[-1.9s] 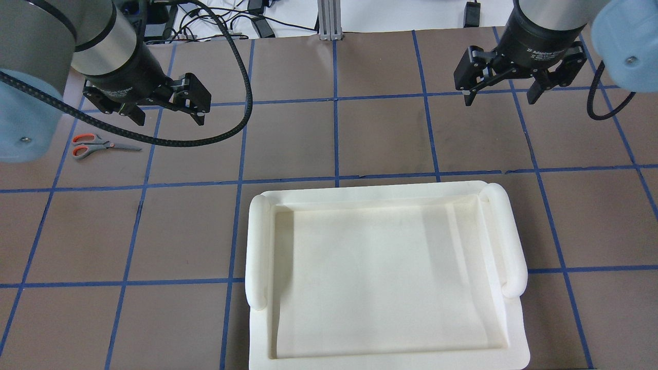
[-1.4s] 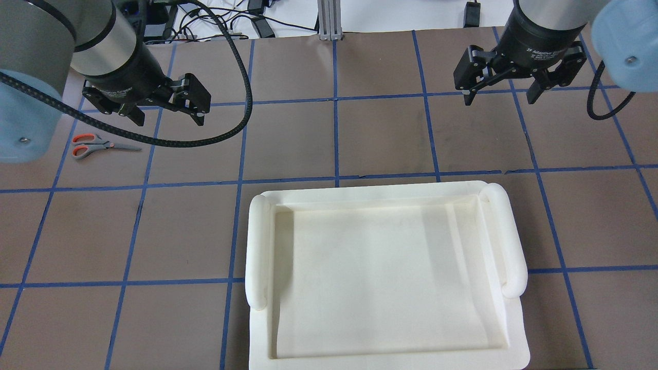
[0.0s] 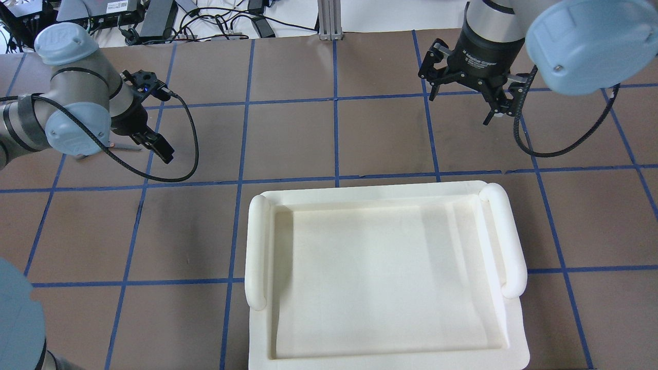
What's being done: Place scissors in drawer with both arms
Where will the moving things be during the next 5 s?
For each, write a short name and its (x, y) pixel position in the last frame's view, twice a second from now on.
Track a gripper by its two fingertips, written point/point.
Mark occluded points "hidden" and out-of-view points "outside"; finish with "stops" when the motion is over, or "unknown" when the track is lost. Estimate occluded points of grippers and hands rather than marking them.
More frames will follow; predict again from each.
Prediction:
robot's left gripper: (142, 142)/(168, 160) (108, 139)/(118, 165) (97, 128)/(90, 157) (102, 125)/(93, 153) (110, 127)/(101, 155) (111, 128)/(102, 155) (113, 132)/(104, 156) (111, 133)/(104, 155) (110, 140)/(106, 150) (107, 138)/(104, 147) (105, 132)/(102, 141)
robot's right gripper: (435, 98)/(485, 120) (394, 114)/(434, 141) (370, 128)/(401, 158) (359, 142)/(383, 173) (352, 151)/(371, 182) (348, 158)/(364, 189) (349, 165)/(365, 196) (351, 171)/(366, 201) (352, 173)/(367, 203) stops

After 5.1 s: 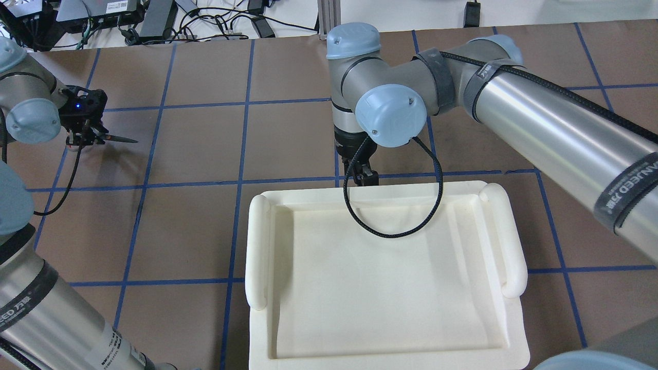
orange-handled scissors: (97, 138) (92, 118) (94, 100) (109, 100) (127, 108) (145, 117) (152, 120) stops
wooden drawer with white handle: hidden hidden (367, 248) (367, 245) (367, 242) (366, 236) (366, 232) (366, 229) (365, 225) (365, 219) (365, 214)
robot's left gripper: (104, 128)/(101, 138) (102, 111)/(100, 121) (107, 93)/(105, 105) (115, 80)/(113, 93) (140, 98)/(138, 112) (165, 109)/(163, 123) (171, 112)/(170, 126) stops
robot's right gripper: (352, 179)/(366, 207) (352, 180)/(366, 208) (353, 167)/(367, 195) (354, 159)/(371, 187) (353, 158)/(371, 185) (352, 149)/(370, 177) (352, 146)/(371, 174) (351, 144)/(370, 171) (350, 141)/(370, 168) (351, 135)/(371, 162) (351, 132)/(371, 158)

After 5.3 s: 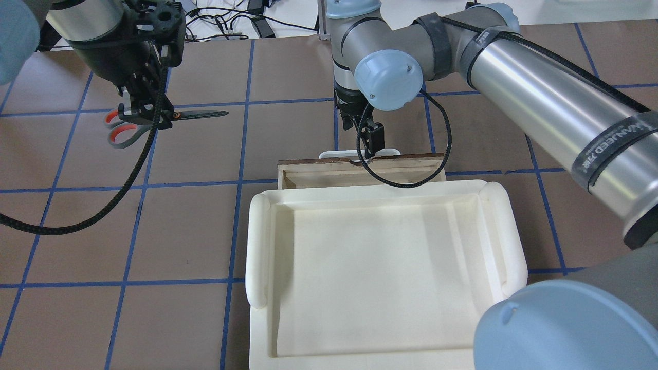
orange-handled scissors: (155, 122) (155, 122) (156, 122) (157, 122) (157, 122) (157, 122) (157, 122) (157, 122) (157, 122) (160, 121) (188, 115)
wooden drawer with white handle: (365, 211) (365, 206) (365, 202) (364, 198) (364, 195) (364, 192) (364, 188) (364, 185) stops
robot's left gripper: (169, 113)/(168, 127) (169, 113)/(167, 126) (169, 113)/(168, 126) (170, 113)/(169, 127) (170, 113)/(169, 127) (170, 113)/(169, 127) (170, 113)/(168, 127) (170, 113)/(169, 127) (170, 113)/(169, 127) (170, 113)/(169, 126) (195, 105)/(194, 119)
robot's right gripper: (350, 128)/(370, 154) (351, 126)/(371, 152) (351, 123)/(372, 148) (350, 118)/(370, 144) (350, 117)/(370, 142) (351, 115)/(371, 140) (350, 112)/(371, 137) (349, 109)/(370, 134) (351, 106)/(372, 131) (356, 94)/(382, 120) (404, 61)/(448, 79)

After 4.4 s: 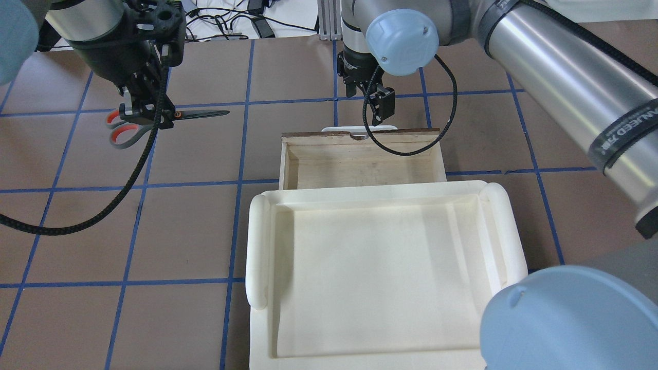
orange-handled scissors: (157, 122) (182, 115) (234, 117) (283, 131) (332, 146) (343, 157) (347, 165) (352, 173) (350, 180) stops
robot's left gripper: (170, 113)/(169, 126) (190, 106)/(189, 120) (245, 108)/(244, 121) (300, 120)/(300, 132) (340, 139)/(341, 151) (348, 150)/(349, 162) (354, 160)/(355, 172) (357, 168)/(357, 180) (358, 169)/(359, 183) (358, 154)/(360, 192) (344, 136)/(349, 175)
robot's right gripper: (355, 97)/(379, 123) (398, 64)/(441, 83) (454, 49)/(509, 52) (479, 63)/(537, 59) (475, 69)/(534, 67) (475, 69)/(534, 67) (477, 71)/(537, 69) (477, 78)/(537, 76) stops

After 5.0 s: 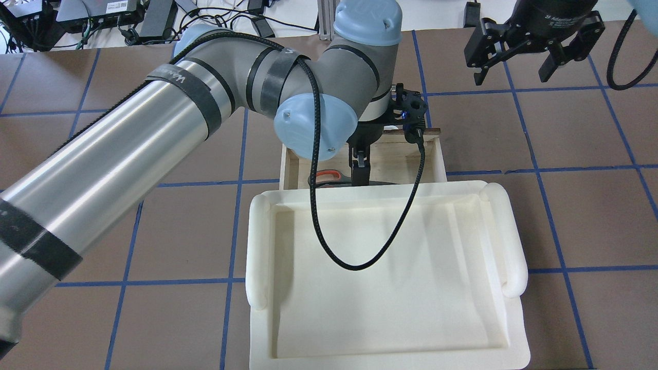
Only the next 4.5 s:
robot's left gripper: (344, 136)/(349, 175) (294, 94)/(316, 129) (218, 69)/(262, 91) (156, 77)/(210, 85) (151, 83)/(206, 84) (151, 87)/(206, 86) (152, 90)/(207, 89) (159, 91)/(213, 89) stops

